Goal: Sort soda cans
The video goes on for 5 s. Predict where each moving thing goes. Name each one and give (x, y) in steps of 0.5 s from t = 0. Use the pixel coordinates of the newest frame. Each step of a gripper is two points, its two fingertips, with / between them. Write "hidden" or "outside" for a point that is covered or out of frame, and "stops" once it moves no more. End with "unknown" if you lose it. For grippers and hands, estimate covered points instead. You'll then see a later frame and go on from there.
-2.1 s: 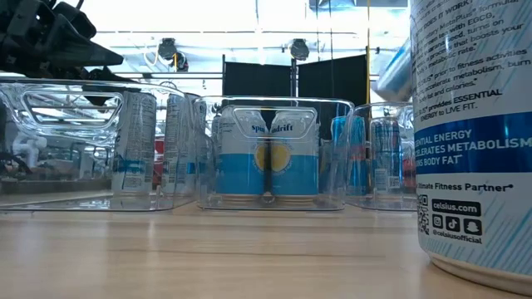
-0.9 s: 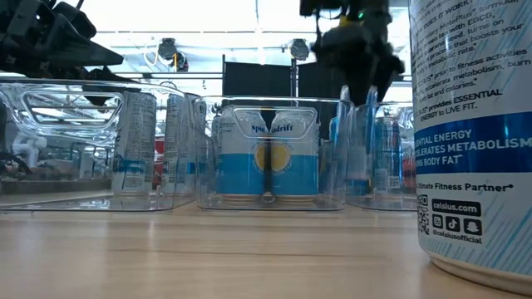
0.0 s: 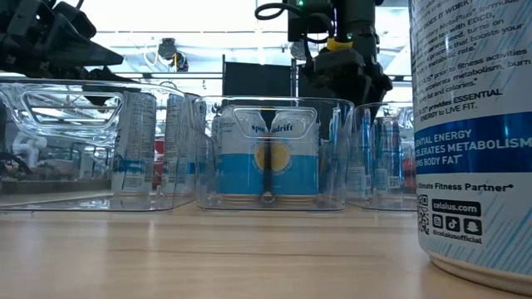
robot's right gripper: (352, 146)/(363, 147) (361, 144)/(375, 144) (387, 76)/(404, 84) outside outside outside outside outside outside outside (466, 61)/(478, 83)

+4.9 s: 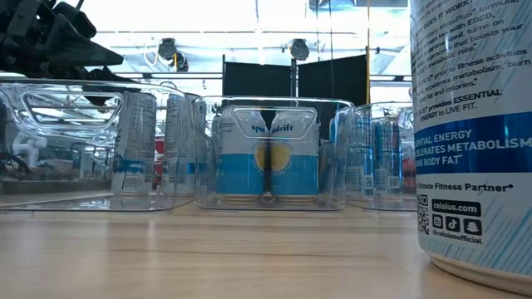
blue and silver Red Bull can: hidden (424, 112) (392, 115) (396, 142) (396, 154) (396, 154) (403, 154) stops
clear plastic bin: (426, 156) (426, 156) (424, 156) (430, 157) (437, 158) stops
robot's right gripper: (474, 54)/(486, 77) (441, 106)/(454, 121) (393, 108)/(406, 117) (401, 151)/(408, 151) (398, 153)/(404, 151) (399, 153)/(406, 151) (404, 152)/(415, 149) (399, 112)/(413, 112) (419, 69)/(437, 75) (437, 127)/(442, 123) (417, 91)/(403, 104)

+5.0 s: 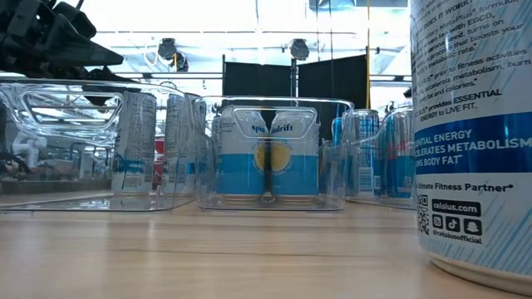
robot's left gripper: (140, 86)/(122, 61) (140, 86)/(122, 61) (141, 85)/(122, 60) (141, 85)/(122, 59) (141, 88)/(130, 56) (160, 68)/(159, 45) (207, 14)/outside outside outside outside outside
robot's right gripper: (417, 91)/(403, 104) (439, 101)/(414, 118) (460, 72)/(423, 93) stops

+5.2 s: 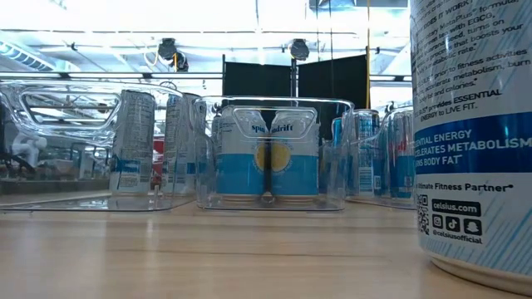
white and blue Celsius can: (484, 120) (484, 120) (501, 120) (502, 120) (502, 120) (503, 120) (506, 120) (508, 120) (508, 120) stops
robot's left gripper: outside outside (371, 27)/outside outside outside outside (432, 14)/outside (434, 0)/outside outside (438, 5)/outside outside

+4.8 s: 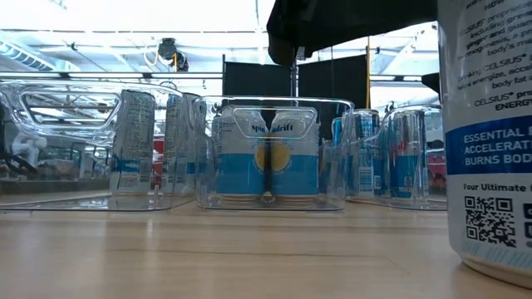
white and blue Celsius can: (506, 120) (501, 117) (499, 96) (495, 37) (461, 0) (320, 8) (209, 12) (180, 75) (171, 109) (164, 136) (165, 136)
robot's left gripper: (438, 7)/outside outside outside outside outside outside outside (176, 43)/(188, 18) (159, 89)/(171, 70) (160, 106)/(175, 90) (162, 104)/(176, 89)

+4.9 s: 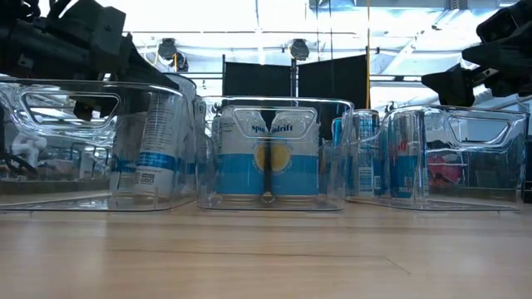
robot's left gripper: (162, 104)/(176, 89) (164, 105)/(177, 89) (164, 106)/(178, 88) (164, 109)/(179, 87) (160, 65)/(168, 36) outside outside (215, 61)/(241, 49) (218, 100)/(245, 93) (218, 115)/(245, 111) (213, 120)/(240, 118)

